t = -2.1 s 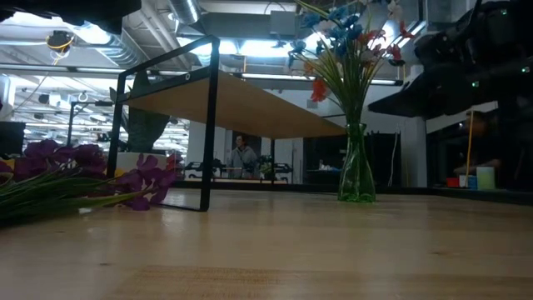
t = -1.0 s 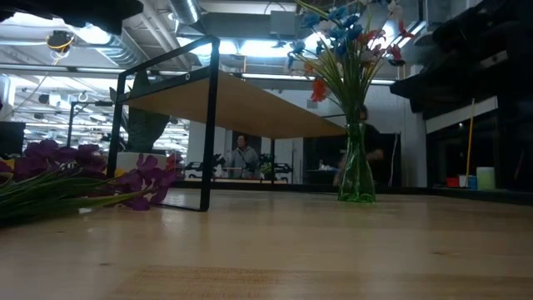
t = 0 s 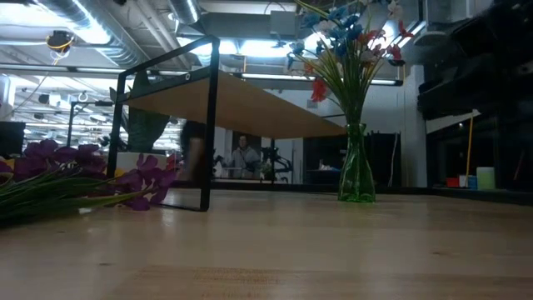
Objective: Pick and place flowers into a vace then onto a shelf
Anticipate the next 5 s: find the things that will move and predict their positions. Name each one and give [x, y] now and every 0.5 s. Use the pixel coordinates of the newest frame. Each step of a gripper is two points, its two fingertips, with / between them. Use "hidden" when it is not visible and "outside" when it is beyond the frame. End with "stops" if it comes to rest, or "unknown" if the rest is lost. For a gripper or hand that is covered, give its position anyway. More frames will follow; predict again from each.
robot's left gripper: outside outside [104, 0]/outside [90, 3]/[91, 3] [64, 12]/[64, 12] [10, 49]/[30, 44] [6, 113]/[42, 117] outside/[5, 141] outside/[0, 171] outside/[1, 205] outside
robot's right gripper: [413, 94]/[413, 94] [421, 97]/[420, 97] [423, 104]/[422, 104] stops

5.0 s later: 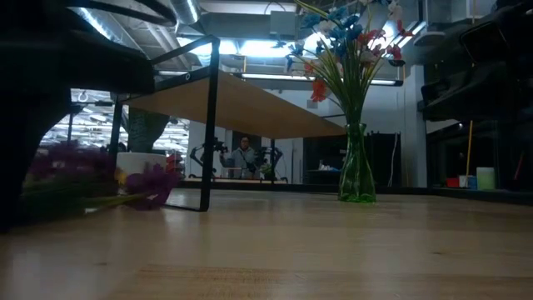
purple flower bunch: [82, 183] [91, 161] [119, 88] [223, 33] [307, 8] [303, 22] [364, 17] [370, 19] stops
robot's right gripper: [423, 104]/[423, 104] [423, 104]/[423, 105] [423, 104]/[423, 105] [433, 96]/[433, 96] [433, 87]/[432, 88] [438, 79]/[437, 79] [430, 11]/[429, 12] outside/[391, 4] outside outside outside

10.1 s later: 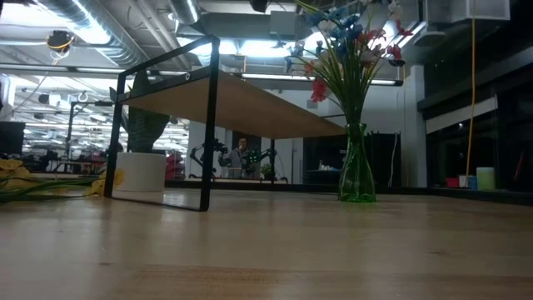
robot's left gripper: outside outside outside outside outside [191, 0]/outside [129, 7]/[129, 7] outside outside outside outside
robot's right gripper: outside outside outside outside [488, 35]/[487, 35] [478, 51]/[478, 51] [445, 53]/[445, 53] stops

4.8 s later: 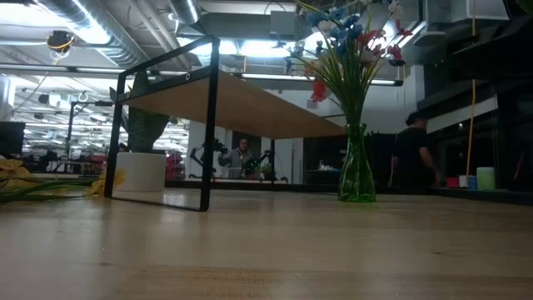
yellow flower bunch: [43, 182] [43, 182] [43, 182] [43, 182] [37, 183] [45, 182] [46, 182] [47, 182] [57, 180] [78, 172] [91, 125]

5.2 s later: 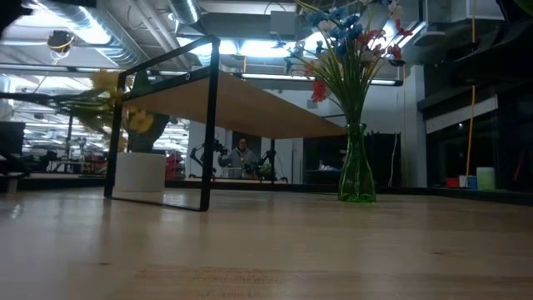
yellow flower bunch: [97, 107] [98, 88] [79, 136] [60, 185] [57, 194] [57, 194] [57, 194] [57, 194] [57, 196] [61, 199] [65, 202]
robot's left gripper: outside [34, 88]/[35, 88] [129, 13]/[129, 12] [104, 35]/[104, 35] [114, 42]/[114, 42] [143, 79]/[143, 78] [123, 85]/[125, 76] [58, 136]/[43, 137] [60, 152]/[35, 156] [59, 193]/[32, 212] [54, 224]/[36, 238]

